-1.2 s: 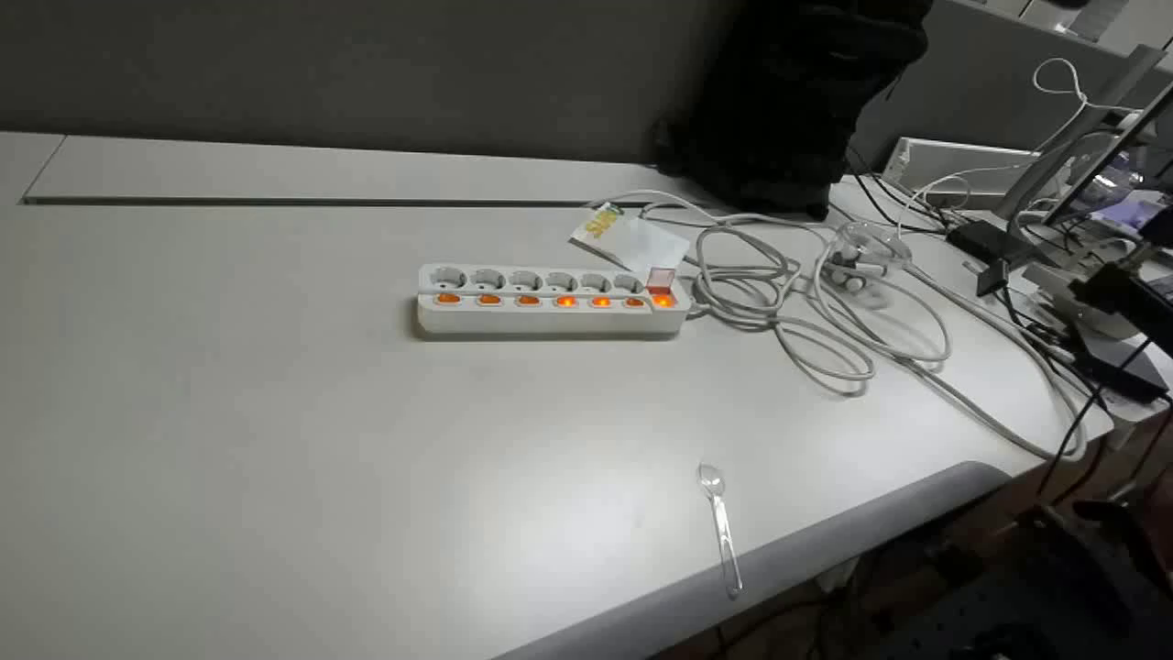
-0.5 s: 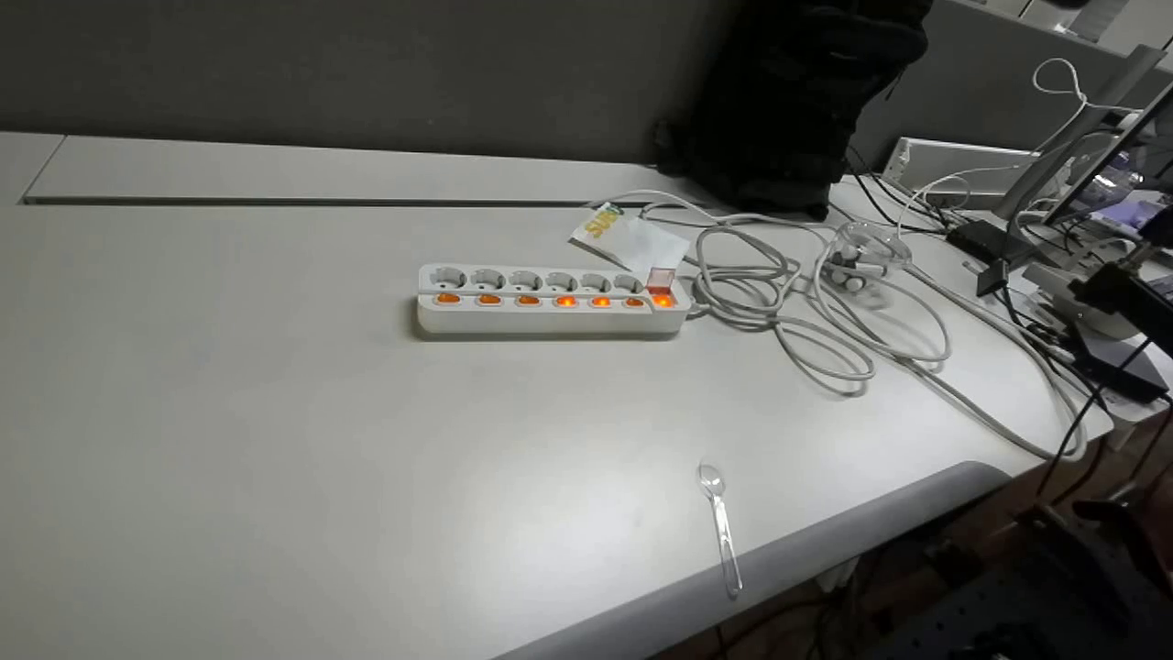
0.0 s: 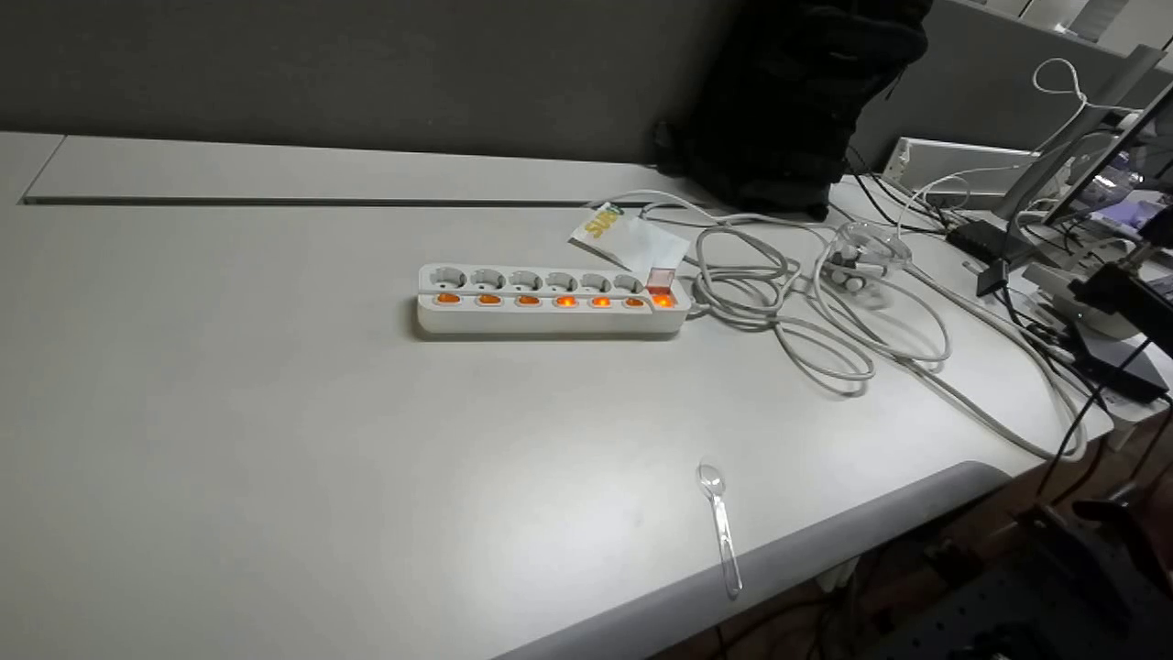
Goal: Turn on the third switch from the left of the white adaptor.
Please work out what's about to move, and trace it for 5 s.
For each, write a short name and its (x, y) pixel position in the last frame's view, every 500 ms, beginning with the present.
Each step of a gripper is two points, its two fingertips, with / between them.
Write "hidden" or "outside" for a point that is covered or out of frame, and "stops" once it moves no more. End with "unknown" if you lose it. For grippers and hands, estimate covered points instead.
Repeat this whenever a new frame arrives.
black robot gripper: outside outside (728, 90)/(761, 92) (705, 108)/(729, 110) (666, 139)/(677, 140) (635, 166)/(642, 168) (571, 215)/(578, 217) (521, 263)/(530, 265) (518, 285)/(526, 286) (528, 292)/(536, 292) (530, 299)/(537, 299)

